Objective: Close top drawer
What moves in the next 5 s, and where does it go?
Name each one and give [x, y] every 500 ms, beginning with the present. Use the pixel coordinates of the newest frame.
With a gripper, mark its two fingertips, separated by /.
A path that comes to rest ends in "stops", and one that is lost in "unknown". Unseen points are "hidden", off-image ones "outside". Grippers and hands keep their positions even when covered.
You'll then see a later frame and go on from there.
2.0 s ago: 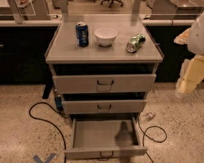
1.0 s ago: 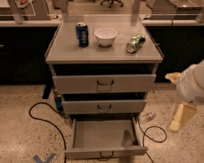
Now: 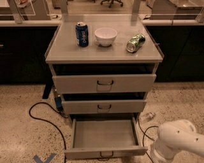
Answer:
robot gripper with yellow fingers: outside outside outside outside [142, 160]/[147, 162] [141, 155]/[144, 162] [138, 148]/[140, 162] [136, 150]/[137, 162] [131, 154]/[133, 162] [128, 157]/[130, 162] [124, 158]/[127, 162]

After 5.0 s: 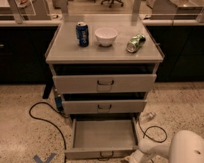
gray drawer with black handle: [105, 139] [105, 138] [105, 135] [105, 133] [105, 133] [105, 133] [105, 133] [105, 133] [105, 133] [105, 133] [104, 131]
robot gripper with yellow fingers: [124, 158]/[127, 162] [126, 153]/[127, 162] [128, 146]/[125, 162] [127, 140]/[123, 162] [126, 133]/[120, 158] [126, 129]/[118, 155] [126, 130]/[119, 156] [130, 135]/[125, 159] [134, 140]/[130, 161] [137, 143]/[133, 162] [138, 142]/[131, 162]

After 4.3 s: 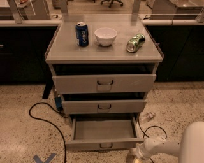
gray drawer with black handle: [105, 133] [104, 132] [104, 130] [104, 129] [104, 128] [104, 128] [104, 126] [104, 124] stops
robot gripper with yellow fingers: [137, 143]/[134, 162] [137, 143]/[132, 162] [138, 142]/[130, 162] [138, 141]/[128, 162] [137, 140]/[127, 161] [137, 139]/[125, 160] [135, 137]/[123, 158] [130, 132]/[118, 154] [122, 127]/[110, 149] [123, 128]/[112, 152] [124, 130]/[113, 154]

